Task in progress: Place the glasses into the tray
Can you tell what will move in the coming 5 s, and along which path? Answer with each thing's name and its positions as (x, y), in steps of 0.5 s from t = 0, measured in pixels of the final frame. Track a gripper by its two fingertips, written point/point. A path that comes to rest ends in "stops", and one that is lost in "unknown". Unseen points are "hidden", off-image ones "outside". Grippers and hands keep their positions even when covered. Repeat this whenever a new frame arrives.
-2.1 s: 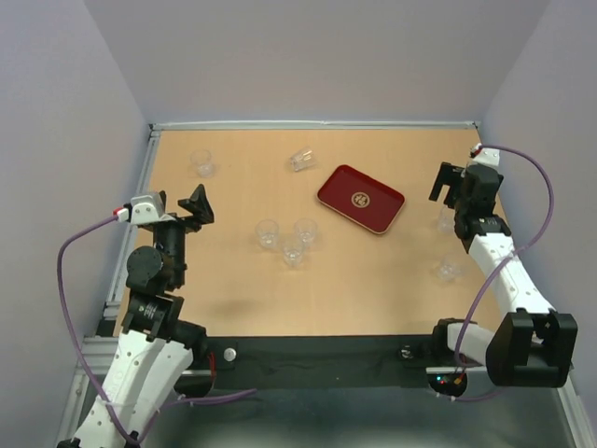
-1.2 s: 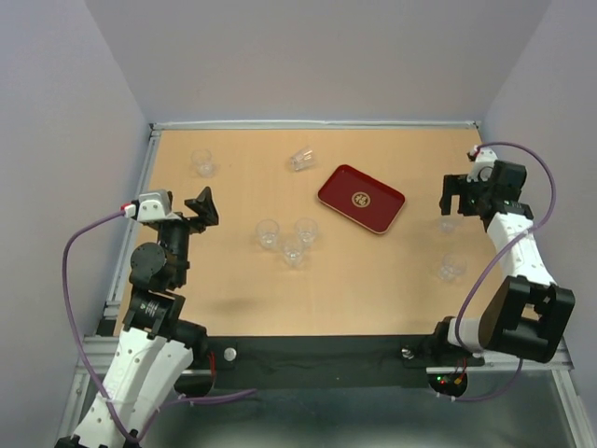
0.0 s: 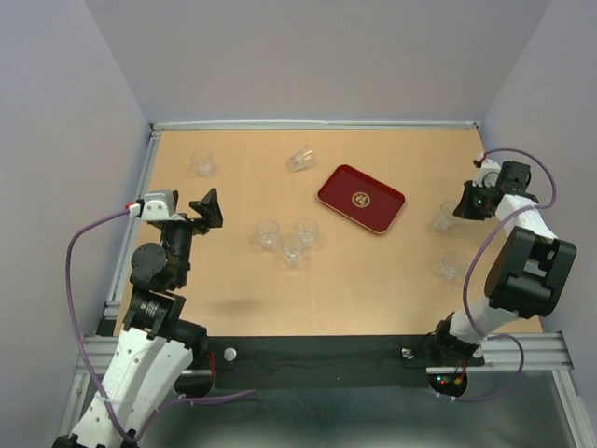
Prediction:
clear glass tumbler: (445, 217) (402, 198) (354, 181) (348, 174) stops
clear glass tumbler: (268, 233) (268, 233) (268, 233) (268, 233) (268, 233) (268, 233) (268, 233) (268, 233) (268, 233) (276, 208) (286, 177)
robot's left gripper: (178, 190)/(214, 188) (181, 190)/(217, 188) (183, 190)/(218, 188) (184, 190)/(220, 188) (189, 190)/(224, 190) (216, 205)/(245, 200) (232, 228)/(258, 221) (242, 234)/(264, 229) (250, 234)/(264, 232) (250, 224)/(250, 224) (264, 168)/(264, 168)
robot's right gripper: (455, 213)/(455, 213) (407, 179)/(407, 179) (358, 175)/(359, 175) (349, 169)/(359, 163) (347, 163)/(367, 151) (363, 211)/(379, 193) (376, 220)/(393, 202) stops

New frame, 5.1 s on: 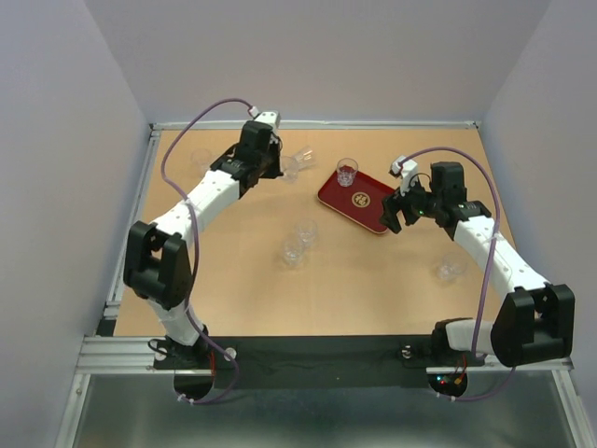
clear glass tumbler: (288, 169) (324, 181) (333, 187) stops
clear glass tumbler: (451, 267) (451, 267) (451, 267) (451, 267) (451, 267) (451, 267) (451, 267) (451, 267) (448, 266) (436, 240) (414, 205)
robot's left gripper: (278, 167)/(278, 167) (316, 176)/(316, 176) (325, 183)/(325, 183) (320, 180)/(333, 182) (307, 157)/(329, 161) (242, 187)/(273, 192) (228, 197)/(260, 203) stops
robot's right gripper: (378, 219)/(395, 202) (379, 218)/(396, 201) (379, 218)/(397, 201) (379, 218)/(397, 201) (387, 220)/(407, 203) (432, 227)/(460, 215) (455, 246)/(484, 236) (453, 262)/(473, 254) (454, 264)/(459, 262) (446, 249)/(446, 249) (408, 185)/(408, 185)

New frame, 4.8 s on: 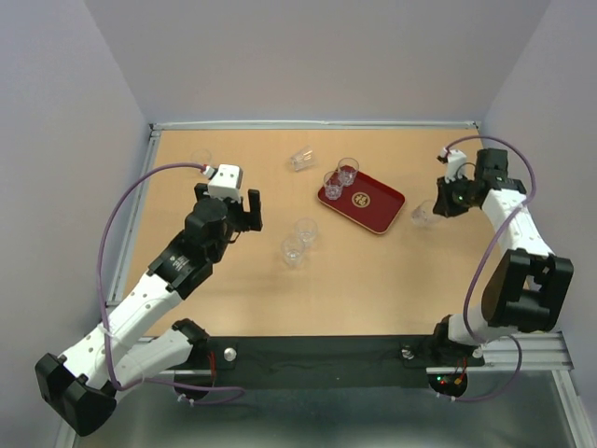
clear glass tumbler: (425, 213) (400, 197) (375, 182) (364, 175) stops
clear glass tumbler: (293, 252) (293, 252) (293, 252) (293, 252) (293, 252) (293, 252) (293, 252) (292, 252) (291, 252) (288, 244) (305, 210)
robot's left gripper: (226, 197)/(259, 202) (224, 199)/(257, 203) (224, 199)/(256, 203) (224, 198)/(256, 202) (225, 198)/(257, 203) (247, 206)/(276, 210) (270, 235)/(290, 233) (270, 246)/(288, 244) (277, 253)/(284, 252) (276, 248)/(276, 248) (298, 199)/(298, 199)
robot's right gripper: (434, 210)/(434, 210) (384, 177)/(384, 177) (374, 169)/(374, 169) (373, 173)/(377, 171) (369, 166)/(384, 159) (381, 200)/(397, 189) (388, 215)/(404, 205) stops

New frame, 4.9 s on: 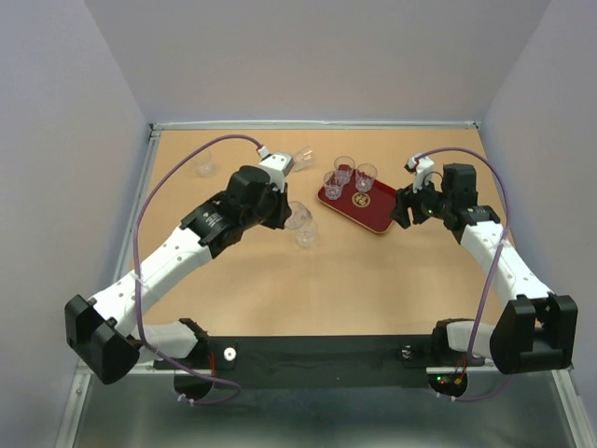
clear glass tumbler: (297, 216) (336, 189) (363, 194) stops
robot's left gripper: (290, 211)/(290, 211) (329, 185)/(329, 185) (354, 187)/(355, 188) (353, 187)/(354, 188) (353, 186)/(354, 187) (352, 188)/(354, 190) (352, 187)/(355, 189) (352, 184)/(357, 187) (350, 182)/(356, 186) (340, 156)/(353, 164) (254, 187)/(282, 196)
robot's right gripper: (389, 213)/(405, 203) (397, 208)/(415, 198) (400, 207)/(419, 198) (401, 207)/(420, 197) (402, 206)/(421, 196) (403, 205)/(422, 196) (403, 205)/(422, 196) (403, 205)/(423, 196) (404, 205)/(423, 196) (397, 211)/(414, 200) (358, 231)/(367, 213)

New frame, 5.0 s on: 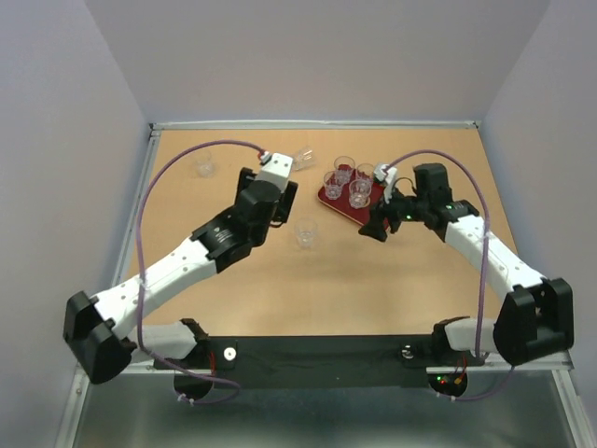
clear glass tumbler: (306, 232) (306, 232) (306, 232) (312, 234) (345, 223) (387, 206) (390, 198) (387, 191) stops
robot's left gripper: (254, 187)/(282, 196) (215, 197)/(248, 200) (211, 195)/(244, 197) (211, 195)/(244, 197) (210, 194)/(243, 196) (211, 194)/(244, 196) (210, 194)/(244, 196) (210, 194)/(244, 196) (210, 194)/(244, 196) (196, 186)/(228, 183) (194, 177)/(216, 165)
robot's right gripper: (357, 231)/(367, 213) (306, 228)/(317, 212) (307, 228)/(317, 216) (315, 225)/(315, 225) (338, 216)/(338, 216) (395, 198)/(395, 198) (399, 193)/(399, 193) (394, 185)/(394, 185) (388, 180)/(400, 177) (393, 179)/(408, 172) (389, 201)/(403, 193)

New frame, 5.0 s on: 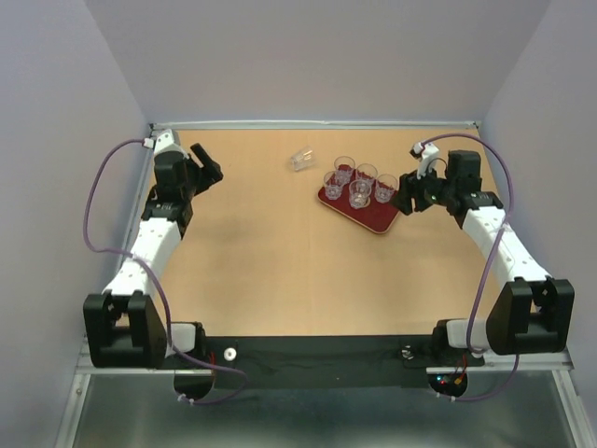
clear glass tumbler: (202, 163) (202, 163) (203, 163) (234, 172) (265, 180) (301, 196) (350, 211) (366, 209) (375, 202) stops
robot's left gripper: (195, 177)/(217, 165) (189, 176)/(199, 160) (191, 167)/(198, 152) (197, 170)/(200, 166) (206, 172)/(207, 171) (289, 196)/(291, 196) (342, 210)/(344, 211) (370, 201)/(372, 202) (370, 197)/(371, 198) (369, 195)/(374, 198) (368, 187)/(381, 194)
robot's right gripper: (389, 201)/(403, 193) (389, 199)/(403, 190) (389, 198)/(403, 189) (390, 198)/(404, 189) (390, 198)/(404, 189) (396, 197)/(411, 189) (409, 191)/(425, 184) (414, 192)/(432, 186) (417, 190)/(436, 184) stops

